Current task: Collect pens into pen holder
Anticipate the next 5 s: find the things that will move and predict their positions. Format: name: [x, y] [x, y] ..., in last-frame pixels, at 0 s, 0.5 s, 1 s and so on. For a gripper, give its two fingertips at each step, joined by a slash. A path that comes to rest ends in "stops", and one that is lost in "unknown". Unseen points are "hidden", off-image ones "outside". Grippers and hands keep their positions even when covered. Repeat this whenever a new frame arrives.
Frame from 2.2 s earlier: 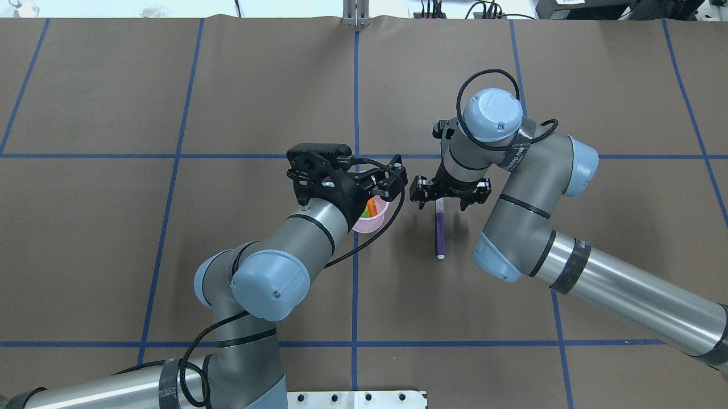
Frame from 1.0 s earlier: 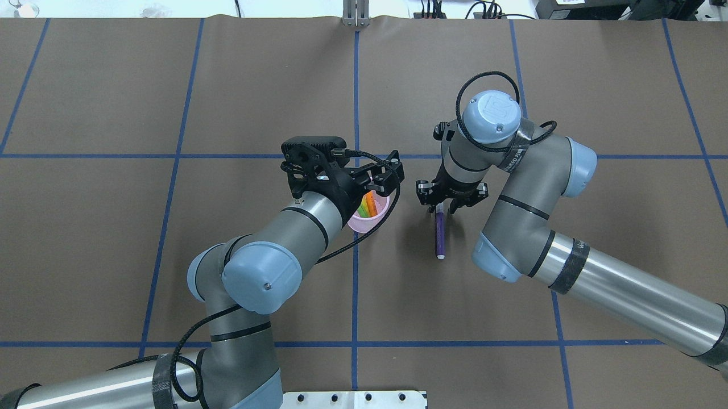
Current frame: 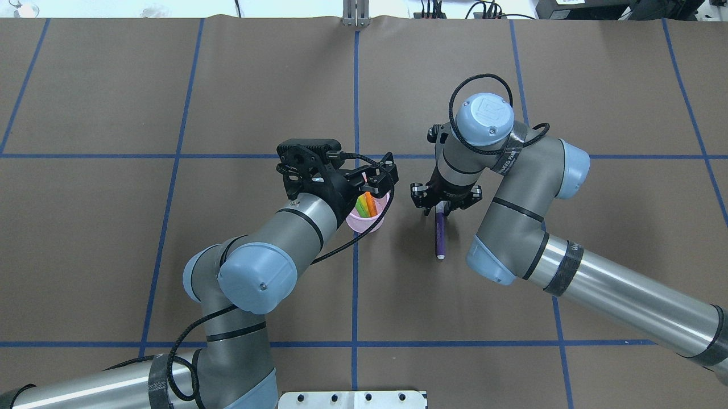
purple highlighter pen: [440, 228] [438, 228] [435, 226] [432, 210] [418, 176] [404, 142] [388, 139] [370, 159] [364, 170] [365, 175] [365, 180]
robot's left gripper: [346, 155]/[392, 157] [346, 155]/[391, 157] [342, 156]/[387, 158] [317, 145]/[360, 149] [244, 142]/[282, 145] [172, 145]/[211, 145] [129, 145]/[170, 150] [118, 143]/[159, 148] [115, 145]/[156, 151] stops
robot's right gripper: [425, 213]/[444, 213] [427, 215]/[441, 216] [429, 213]/[437, 213] [425, 196]/[433, 196] [407, 157]/[415, 157] [395, 126]/[404, 126] [381, 111]/[389, 110] [355, 147]/[363, 145] [357, 156]/[365, 154] [358, 164]/[366, 161] [356, 165]/[364, 162]

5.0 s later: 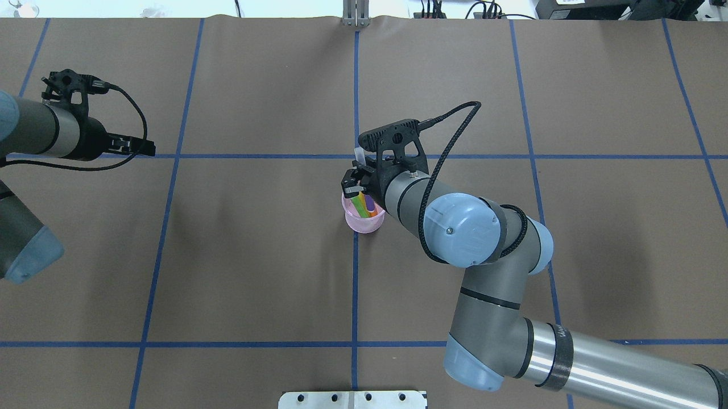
purple highlighter pen: [365, 181] [365, 198] stops
robot's left gripper: [113, 146]/[154, 151] [113, 146]/[154, 151] [85, 129]/[127, 134] [32, 92]/[80, 106] outside/[31, 91] outside outside outside outside outside outside
robot's right gripper: [355, 165]/[364, 162] [338, 167]/[375, 155] [349, 150]/[393, 137] [415, 119]/[460, 110] [513, 104]/[557, 91] [648, 125]/[687, 107] [715, 150]/outside outside outside outside outside

